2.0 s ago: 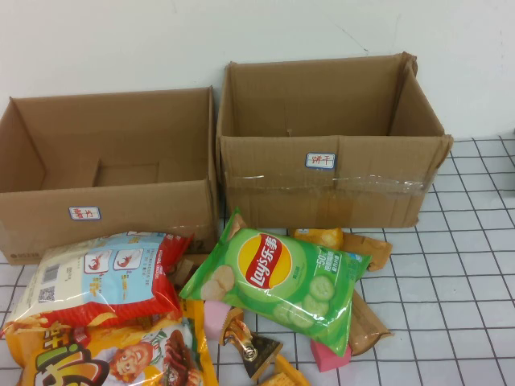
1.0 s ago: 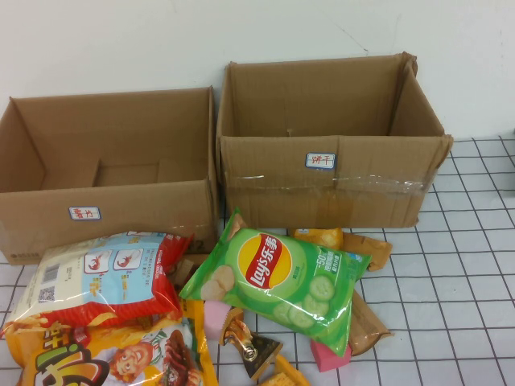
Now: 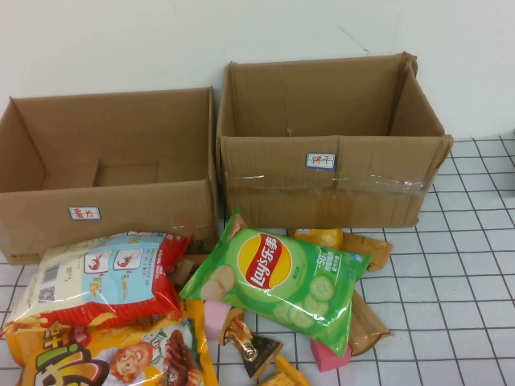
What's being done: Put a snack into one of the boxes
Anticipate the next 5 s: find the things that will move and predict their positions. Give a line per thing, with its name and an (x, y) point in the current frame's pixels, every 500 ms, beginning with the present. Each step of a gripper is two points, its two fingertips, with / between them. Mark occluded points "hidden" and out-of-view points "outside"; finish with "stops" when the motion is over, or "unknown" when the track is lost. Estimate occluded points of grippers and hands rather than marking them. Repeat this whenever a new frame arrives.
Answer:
red, blue and white shrimp chip bag: (101, 281) (101, 281) (101, 281) (101, 281) (101, 281) (100, 283) (98, 289) (96, 296) (93, 301) (89, 302) (84, 304)
robot's left gripper: outside outside (4, 359)/(4, 359) outside outside/(57, 289) (18, 297)/(70, 284) (40, 305)/(75, 298) (64, 272)/(65, 272) (29, 236)/(29, 236) outside/(35, 303) outside

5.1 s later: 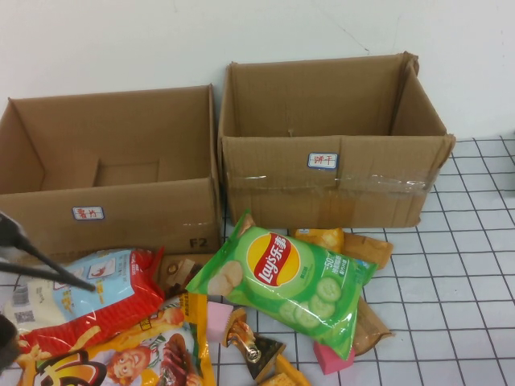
red, blue and white shrimp chip bag: (84, 304) (84, 304) (80, 299) (81, 298) (83, 296) (85, 295) (92, 296) (98, 296) (100, 296) (100, 296) (99, 281)
robot's left gripper: outside/(10, 354) (6, 302)/(40, 335) outside/(29, 353) (5, 335)/(7, 337) (10, 293)/(10, 293) (32, 281)/(33, 281) (39, 176)/(39, 176) (55, 197)/(67, 203) (71, 295)/(79, 343) (87, 289)/(96, 336) (112, 294)/(117, 333)

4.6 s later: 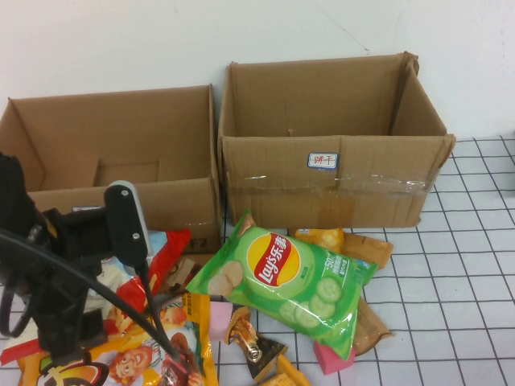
red, blue and white shrimp chip bag: (100, 296) (99, 277) (99, 258) (105, 235) (122, 209) (139, 182) (149, 166) stops
robot's left gripper: (93, 290)/(101, 338) (116, 302)/(119, 330) (124, 291)/(125, 293) (78, 135)/(80, 136) (104, 64)/(110, 66) (60, 58)/(101, 64) outside outside outside outside outside
robot's right gripper: outside outside outside outside outside outside outside outside (451, 338)/(451, 337) outside/(326, 377) outside/(281, 359)

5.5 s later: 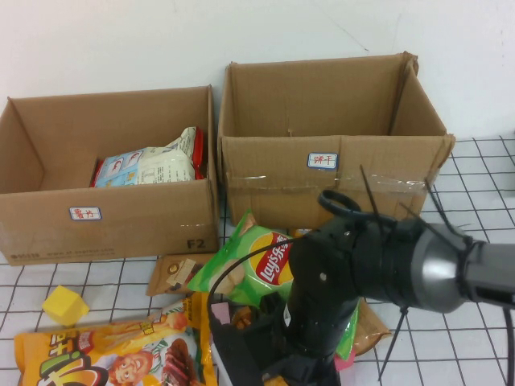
small yellow cracker packet: (284, 377) hidden (243, 337) (276, 174) (305, 75) hidden hidden hidden hidden hidden hidden
black and gold snack packet: (255, 344) (255, 344) (255, 344) (255, 344) (255, 344) (255, 344) (255, 344) (255, 344) (255, 344) (253, 339) (249, 329)
green Lay's chip bag: (286, 282) (286, 282) (286, 282) (286, 282) (286, 282) (286, 282) (286, 282) (286, 282) (286, 282) (290, 280) (296, 276)
robot's right gripper: outside/(273, 374) outside/(267, 378) (260, 346)/(253, 305) (282, 177)/(299, 147) (294, 98)/(318, 84) (304, 59)/(344, 45) (337, 49)/(341, 46) (294, 215)/(294, 215) (262, 314)/(262, 313) (234, 353)/(262, 322) (246, 350)/(256, 339)

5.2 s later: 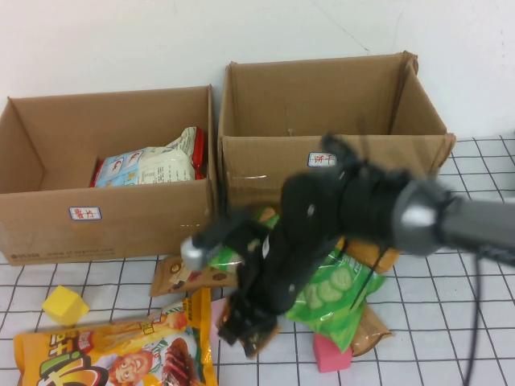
black and gold snack packet: (248, 326) (312, 137) (311, 106) hidden hidden hidden hidden hidden hidden hidden hidden
robot's right gripper: (239, 333)/(246, 325) (297, 123)/(306, 118) (307, 75)/(335, 67) (348, 5)/(352, 4) (455, 11)/(455, 11) outside outside outside outside stops

